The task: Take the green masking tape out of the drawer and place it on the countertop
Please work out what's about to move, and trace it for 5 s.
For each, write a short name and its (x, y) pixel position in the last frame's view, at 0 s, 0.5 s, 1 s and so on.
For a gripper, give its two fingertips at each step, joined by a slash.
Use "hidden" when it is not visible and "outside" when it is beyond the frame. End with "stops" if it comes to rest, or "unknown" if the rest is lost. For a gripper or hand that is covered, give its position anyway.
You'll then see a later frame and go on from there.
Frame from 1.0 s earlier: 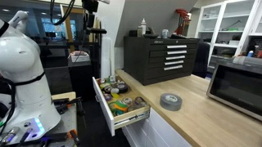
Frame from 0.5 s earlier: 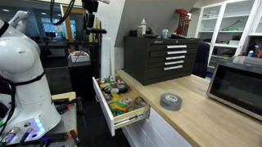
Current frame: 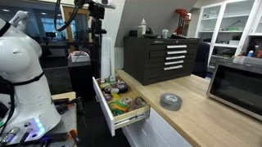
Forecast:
gripper: (97, 42)/(94, 39) (113, 60)/(108, 57) (117, 67)/(111, 64) (117, 68)/(111, 65) (120, 79)/(113, 75) (123, 87)/(114, 82) (124, 91)/(115, 86) (123, 95)/(114, 90) (124, 100)/(114, 95) (121, 102)/(111, 97) (118, 104)/(111, 99)

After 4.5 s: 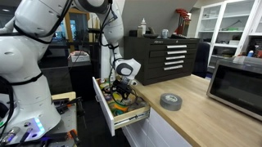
green masking tape roll: (121, 104) (120, 104) (120, 103) (120, 102) (124, 92) (131, 85) (140, 85) (149, 86) (153, 91) (155, 94) (155, 96)
gripper: (121, 102)/(112, 97) (118, 104)/(110, 99) (116, 104)/(113, 101) (117, 101)/(116, 100) (121, 92)/(120, 91) (127, 84)/(126, 84) (136, 85)/(135, 84) (144, 86)/(143, 86) (149, 90)/(148, 90) (151, 92)/(149, 92) (154, 92)/(147, 90)

